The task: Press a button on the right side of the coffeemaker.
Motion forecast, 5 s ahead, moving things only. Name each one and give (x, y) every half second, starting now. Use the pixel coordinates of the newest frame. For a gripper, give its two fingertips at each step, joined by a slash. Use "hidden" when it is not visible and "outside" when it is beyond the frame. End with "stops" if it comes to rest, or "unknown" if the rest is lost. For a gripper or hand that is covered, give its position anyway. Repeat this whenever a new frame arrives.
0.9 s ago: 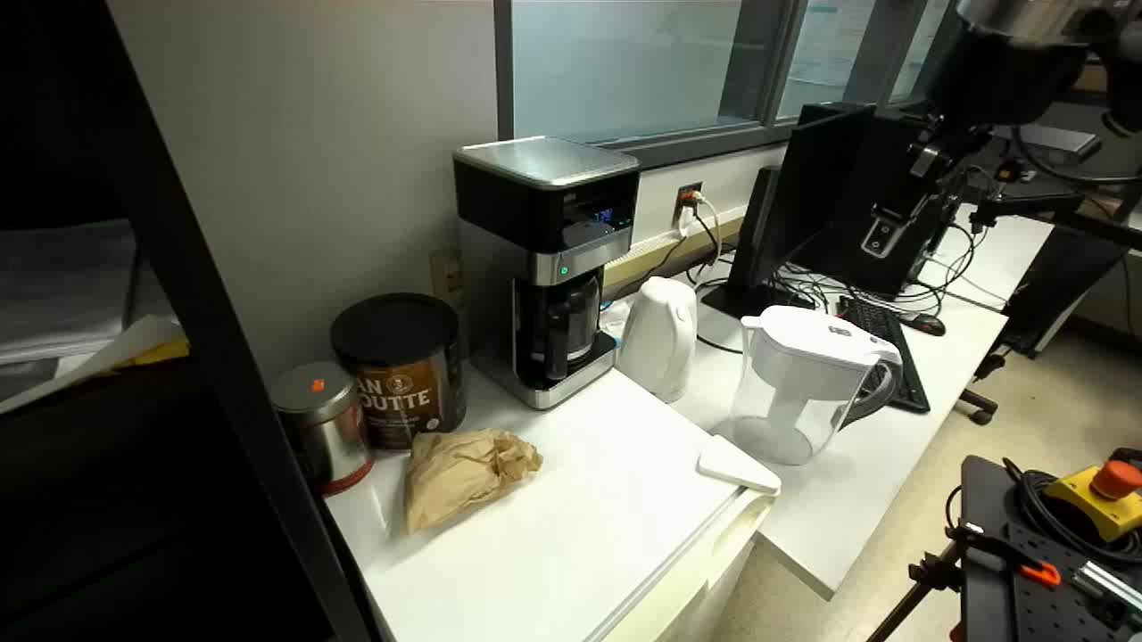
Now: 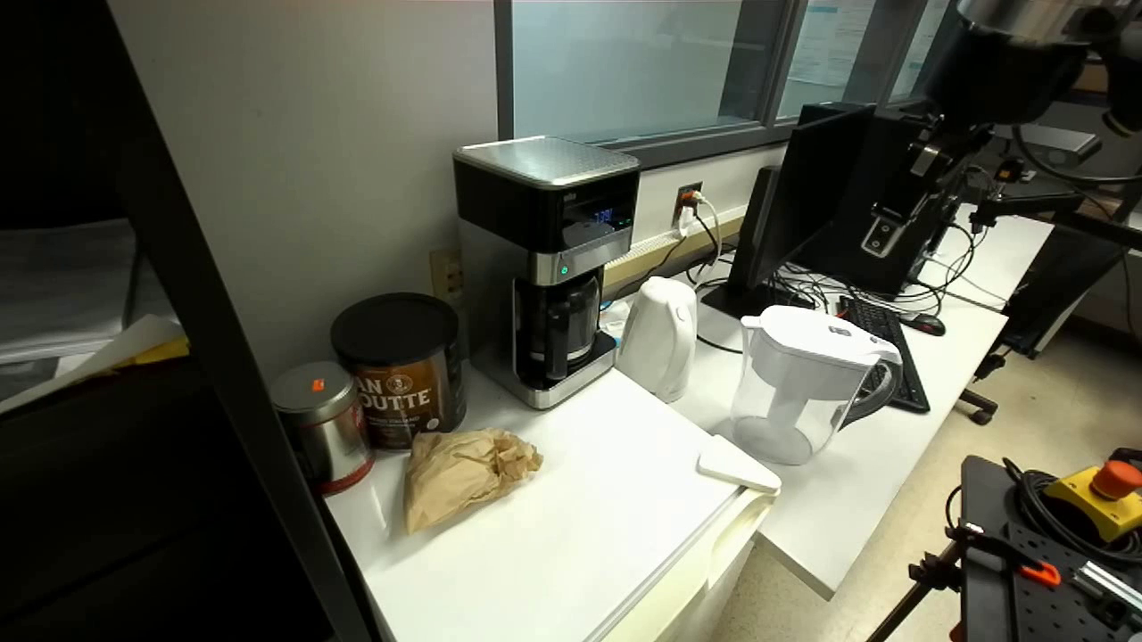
robot gripper: (871, 251)/(878, 255) (871, 251)/(878, 255) (853, 260)/(860, 264) (800, 263)/(807, 267) (742, 250)/(749, 253) (702, 241)/(709, 245) (673, 234)/(680, 237) (646, 230)/(653, 234) (629, 238)/(636, 242) (628, 246)/(635, 249) (630, 250)/(637, 253)

